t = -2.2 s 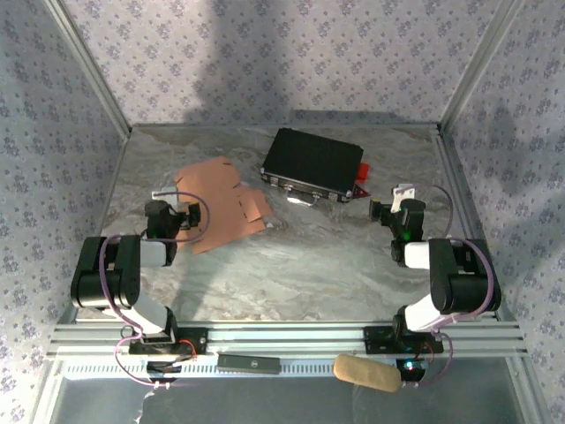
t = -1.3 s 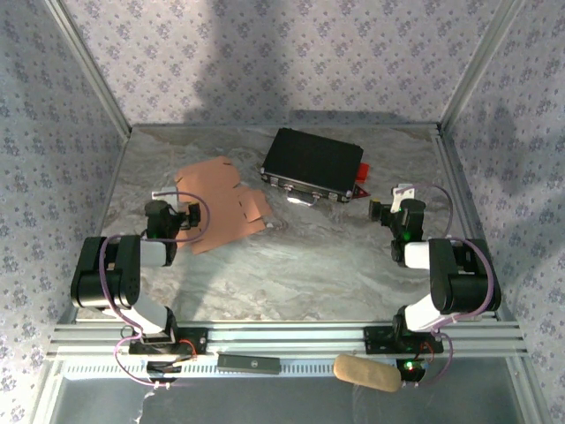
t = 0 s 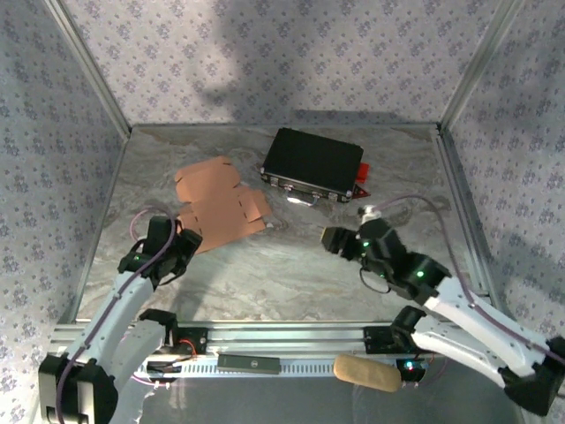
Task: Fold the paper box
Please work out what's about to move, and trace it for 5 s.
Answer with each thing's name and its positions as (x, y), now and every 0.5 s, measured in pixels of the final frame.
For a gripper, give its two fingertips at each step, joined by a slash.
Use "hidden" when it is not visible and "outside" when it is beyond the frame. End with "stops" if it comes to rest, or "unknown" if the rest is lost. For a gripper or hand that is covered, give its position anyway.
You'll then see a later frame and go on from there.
brown cardboard box blank: (220, 205) (220, 205) (220, 205) (220, 203) (221, 202) (221, 201) (221, 201) (226, 208) (238, 223) (243, 228) (244, 229)
robot's left gripper: (186, 257)/(196, 241) (187, 256)/(193, 237) (190, 248)/(193, 234) (190, 248)/(191, 237) (189, 237)/(189, 236) (189, 240)/(190, 230) (167, 208)/(173, 197) (178, 223)/(185, 215) (200, 251)/(208, 242) (196, 238)/(204, 230) (200, 238)/(209, 232)
robot's right gripper: (326, 232)/(344, 236) (286, 245)/(304, 243) (284, 243)/(302, 241) (283, 244)/(301, 243) (280, 247)/(299, 245) (280, 244)/(299, 246) (275, 246)/(295, 249) (272, 243)/(291, 246) (286, 241)/(305, 246) (292, 242)/(309, 249) (274, 246)/(290, 255)

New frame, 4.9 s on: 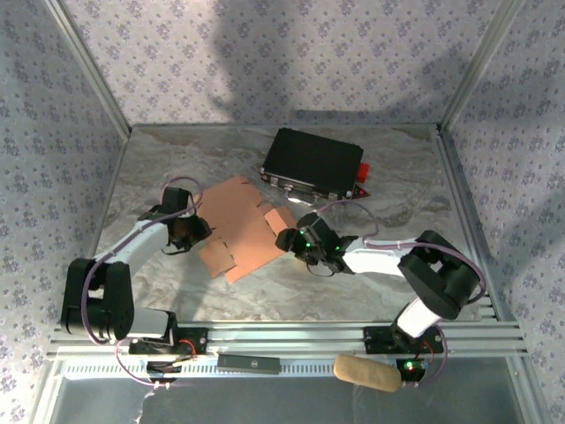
brown cardboard box blank: (243, 228) (247, 231) (260, 233) (261, 233) (265, 236) (266, 236) (267, 236) (268, 238) (271, 237) (271, 229) (267, 225)
robot's left gripper: (197, 239)/(206, 233) (215, 250)/(224, 244) (230, 250)/(239, 245) (233, 252)/(242, 249) (241, 257)/(250, 254) (244, 262)/(253, 259) (248, 265)/(257, 263) (259, 260)/(267, 258) (264, 257)/(264, 257) (264, 238)/(265, 237) (260, 228)/(260, 228)
robot's right gripper: (279, 241)/(296, 250) (283, 240)/(299, 249) (306, 231)/(323, 240) (288, 251)/(306, 257) (288, 247)/(306, 254) (295, 239)/(312, 247) (295, 238)/(312, 246) (297, 238)/(313, 245) (300, 236)/(316, 244) (312, 228)/(328, 239) (305, 217)/(315, 235)

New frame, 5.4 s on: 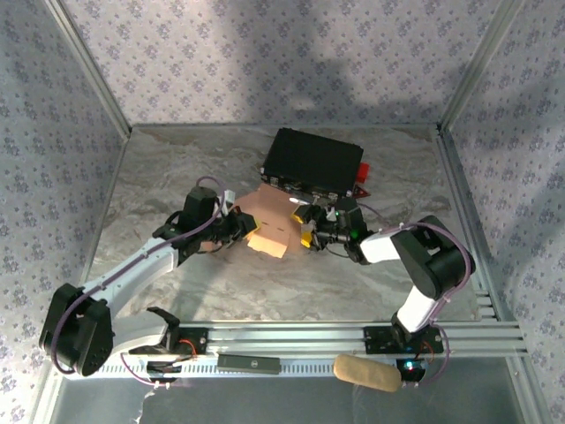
brown cardboard box blank: (263, 221) (298, 218) (333, 216) (346, 220) (337, 233) (328, 246) (325, 252) (315, 256) (297, 261) (290, 260) (284, 250)
robot's left gripper: (259, 226)/(259, 226) (247, 230)/(256, 220) (224, 225)/(240, 211) (225, 228)/(239, 219) (253, 240)/(276, 247) (268, 231)/(298, 250) (283, 224)/(294, 229) (273, 222)/(273, 222) (259, 222)/(259, 222) (248, 221)/(248, 221) (245, 219)/(245, 219)
robot's right gripper: (292, 216)/(297, 234) (293, 208)/(293, 209) (335, 176)/(335, 176) (331, 200)/(332, 201) (327, 208)/(327, 209) (326, 208)/(326, 209) (326, 210)/(326, 211) (320, 207)/(322, 214) (314, 205)/(319, 227) (301, 206)/(304, 230) (295, 200)/(295, 218)

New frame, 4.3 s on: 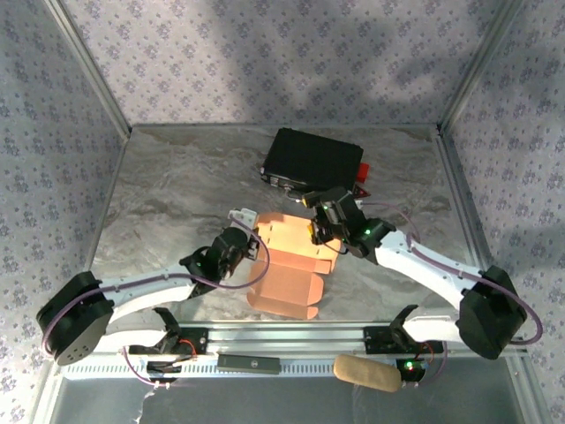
brown cardboard box blank: (292, 264) (287, 254) (284, 249) (284, 246) (285, 244) (286, 242) (288, 241) (288, 242) (291, 244) stops
robot's left gripper: (254, 225)/(254, 225) (245, 220)/(245, 220) (244, 219)/(245, 219) (242, 218)/(243, 218) (242, 220)/(242, 220) (242, 220)/(242, 220) (242, 220)/(242, 220) (241, 220)/(241, 220) (232, 208)/(249, 209) (258, 211)/(274, 209) (262, 215)/(279, 209)
robot's right gripper: (305, 202)/(309, 226) (298, 195)/(299, 218) (294, 201)/(294, 211) (295, 204)/(295, 204) (290, 199)/(291, 203) (292, 196)/(293, 205) (288, 192)/(290, 201) (288, 199)/(289, 199) (293, 203)/(293, 204) stops

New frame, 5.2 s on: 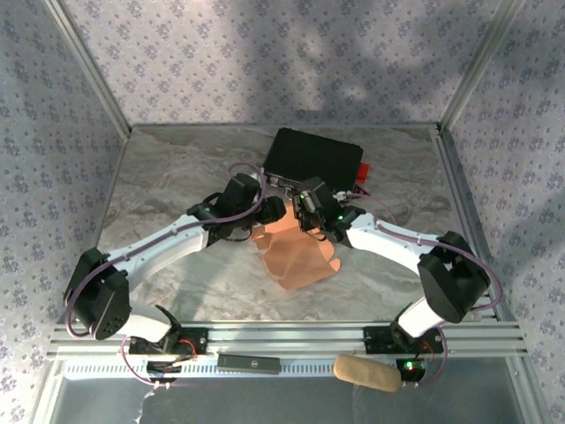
brown cardboard box blank: (293, 245) (300, 246) (297, 232) (297, 232) (298, 232) (299, 232) (299, 232) (297, 231) (295, 230) stops
robot's left gripper: (266, 214)/(282, 209) (248, 205)/(265, 200) (228, 241)/(237, 240) (237, 240)/(239, 241) (248, 245)/(254, 248) (261, 244)/(265, 247) (268, 239)/(273, 242) (266, 234)/(274, 237) (265, 231)/(271, 233) (265, 230)/(267, 230) (264, 226)/(264, 226)

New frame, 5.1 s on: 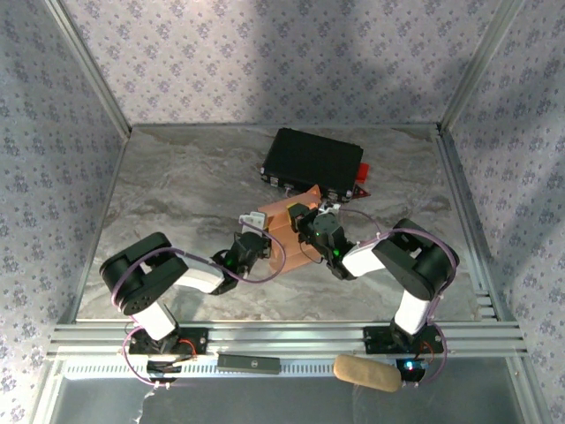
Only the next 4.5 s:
brown cardboard box blank: (291, 231) (290, 231) (290, 230) (290, 230) (290, 226) (272, 226) (255, 233) (255, 237) stops
robot's left gripper: (264, 226)/(264, 226) (262, 222)/(264, 223) (261, 219)/(266, 220) (262, 218)/(263, 218) (263, 212)/(263, 212) (240, 208)/(240, 208) (225, 219)/(225, 219) stops
robot's right gripper: (288, 207)/(288, 207) (288, 208)/(288, 208) (289, 207)/(289, 208) (290, 206)/(290, 207) (290, 203)/(290, 213) (314, 185)/(319, 202) (290, 170)/(302, 182) (273, 184)/(287, 195) (266, 187)/(279, 197) (264, 189)/(273, 197)

